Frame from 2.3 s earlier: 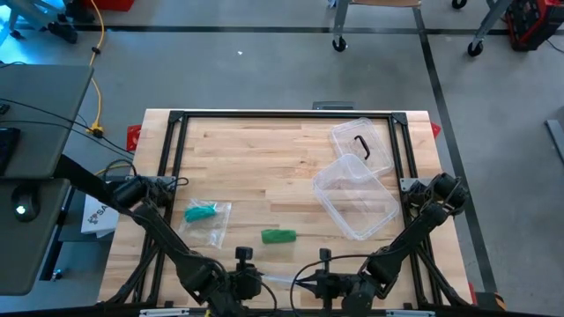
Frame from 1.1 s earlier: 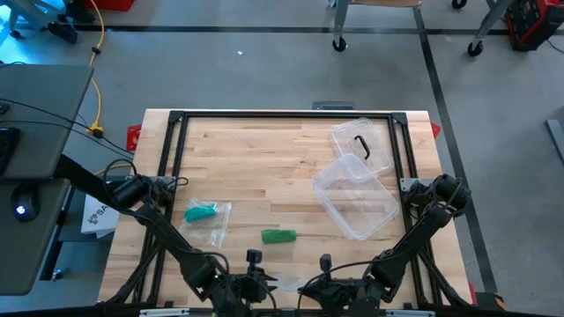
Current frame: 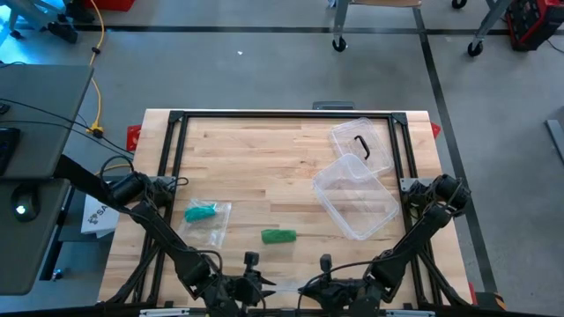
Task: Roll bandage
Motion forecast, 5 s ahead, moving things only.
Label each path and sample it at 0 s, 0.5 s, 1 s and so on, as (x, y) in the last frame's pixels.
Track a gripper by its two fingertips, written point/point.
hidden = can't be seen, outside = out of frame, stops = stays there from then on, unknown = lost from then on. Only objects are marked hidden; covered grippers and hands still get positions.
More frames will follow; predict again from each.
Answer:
clear zip bag: (285, 284) (285, 284) (283, 281) (276, 260) (270, 234) (278, 241) (279, 237) (279, 237) (277, 235) stops
robot's left gripper: (276, 284)/(276, 290) (280, 281)/(280, 287) (277, 282)/(277, 287) (254, 254)/(254, 254) (245, 233)/(245, 233) (262, 248)/(262, 248) (275, 241)/(275, 241) (267, 230)/(267, 230) (264, 237)/(264, 237) (270, 241)/(270, 241) (273, 247)/(273, 247)
robot's right gripper: (298, 291)/(298, 291) (298, 291)/(298, 291) (297, 292)/(297, 292) (293, 280)/(293, 276) (292, 294)/(290, 278) (281, 279)/(276, 266) (286, 260)/(282, 247) (285, 265)/(281, 253) (275, 258)/(273, 244) (279, 251)/(276, 238) (281, 252)/(277, 242)

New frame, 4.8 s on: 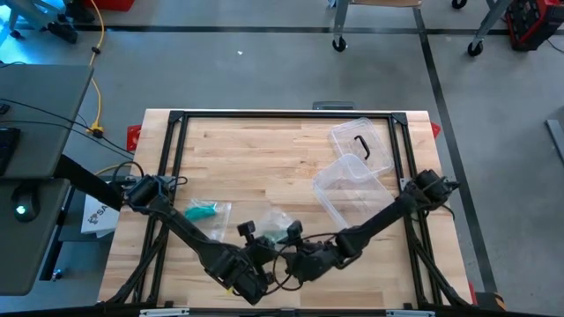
green bandage roll: (279, 236) (279, 242) (279, 249) (283, 249) (282, 255) (283, 254) (288, 246) (293, 237) (292, 249) (293, 239) (296, 236)
clear zip bag: (274, 230) (274, 240) (270, 243) (254, 237) (249, 236) (253, 237) (262, 239) (270, 240) (276, 241) (277, 239) (279, 238)
robot's left gripper: (273, 241)/(273, 241) (277, 240)/(277, 240) (269, 237)/(269, 237) (242, 224)/(242, 224) (239, 229)/(239, 229) (242, 234)/(242, 234) (262, 237)/(262, 237) (266, 234)/(266, 234) (272, 232)/(272, 232) stops
robot's right gripper: (280, 255)/(277, 243) (283, 265)/(277, 254) (275, 257)/(273, 245) (289, 269)/(283, 252) (294, 250)/(290, 235) (292, 261)/(292, 258) (299, 238)/(299, 235) (306, 233)/(306, 230) (303, 242)/(303, 240) (306, 241)/(306, 238) (306, 234)/(306, 231)

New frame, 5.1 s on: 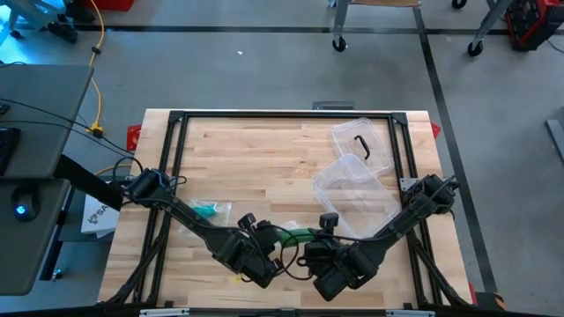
green bandage roll: (296, 236) (298, 239) (298, 240) (289, 238) (281, 241) (278, 244) (271, 247) (273, 251) (275, 249) (285, 263) (285, 272)
clear zip bag: (279, 238) (281, 239) (278, 229) (277, 229) (276, 232) (272, 241) (269, 244) (270, 247) (271, 246) (277, 259) (276, 268)
robot's left gripper: (275, 236)/(275, 236) (278, 237)/(278, 237) (281, 234)/(281, 234) (287, 239)/(287, 239) (287, 238)/(287, 238) (267, 238)/(267, 238) (263, 240)/(263, 240) (265, 245)/(265, 245) (271, 246)/(271, 247) (249, 235)/(250, 244) (244, 265)/(246, 272)
robot's right gripper: (308, 233)/(308, 231) (310, 234)/(310, 232) (307, 234)/(307, 232) (299, 233)/(300, 230) (291, 239)/(294, 231) (290, 260)/(292, 242) (297, 280)/(294, 261) (285, 267)/(283, 254) (286, 258)/(286, 257) (284, 258)/(284, 258) (290, 267)/(290, 267)

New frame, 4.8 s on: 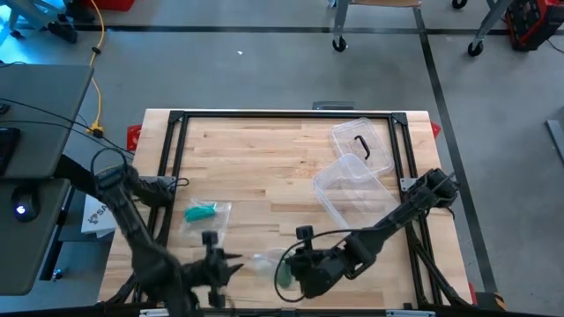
green bandage roll: (285, 272) (286, 271) (286, 269) (281, 268) (269, 270) (263, 274) (267, 273) (260, 270) (263, 275) (264, 276) (258, 274)
clear zip bag: (275, 267) (277, 269) (277, 268) (274, 268) (268, 270) (265, 273) (269, 273) (265, 272) stops
robot's left gripper: (242, 253)/(243, 261) (249, 263)/(252, 271) (251, 257)/(256, 266) (259, 264)/(263, 272) (263, 267)/(264, 268) (269, 268)/(269, 268) (272, 268)/(272, 268) (272, 269)/(272, 269) stops
robot's right gripper: (288, 264)/(288, 264) (290, 269)/(290, 269) (290, 270)/(290, 270) (289, 274)/(289, 274) (294, 280)/(294, 280) (296, 274)/(294, 259) (273, 273)/(273, 265) (273, 274)/(273, 274) (275, 280)/(274, 273) (274, 277)/(273, 275) (277, 275)/(277, 273)

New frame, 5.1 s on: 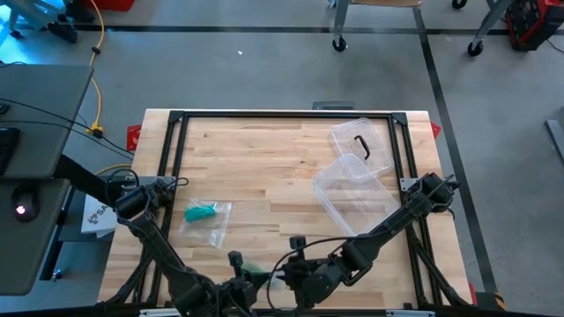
green bandage roll: (256, 273) (258, 275) (261, 277) (263, 279) (267, 281) (271, 282) (276, 284) (274, 284) (274, 284) (269, 284) (266, 286)
clear zip bag: (263, 275) (264, 276) (266, 277) (267, 278) (271, 279) (274, 279) (278, 279) (276, 281) (276, 283) (271, 283) (269, 283)

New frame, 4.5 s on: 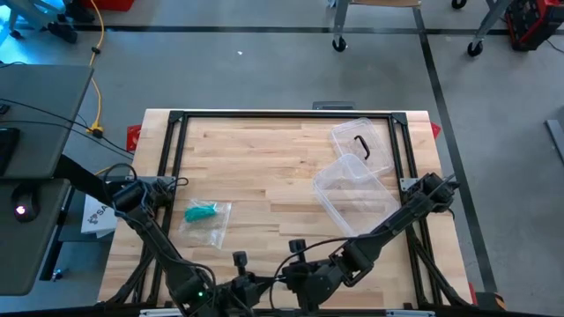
green bandage roll: (269, 284) (266, 286) (262, 287) (261, 287) (269, 275) (315, 217) (342, 182) hidden hidden hidden hidden
clear zip bag: (271, 283) (269, 283) (267, 284) (265, 284) (272, 273) (315, 214) (341, 180) (340, 184) (339, 188) stops
zip bag with teal bandage: (205, 222) (205, 222) (205, 222) (205, 222) (205, 222) (205, 222) (205, 222) (205, 222) (205, 222) (212, 224) (219, 227)
robot's left gripper: (277, 278)/(277, 278) (273, 282)/(273, 282) (272, 284)/(272, 284) (272, 284)/(272, 284) (270, 282)/(270, 284) (250, 261)/(253, 270) (249, 265)/(252, 274) (250, 264)/(253, 273) (250, 265)/(253, 274) (226, 244)/(232, 251) (215, 228)/(224, 235)
robot's right gripper: (280, 280)/(280, 279) (281, 282)/(281, 282) (286, 283)/(286, 283) (281, 290)/(279, 277) (273, 274)/(273, 273) (329, 202)/(329, 202) (353, 180)/(353, 180) (356, 183)/(356, 183) (350, 178)/(346, 172) (331, 206)/(334, 192) (333, 274)/(333, 259)

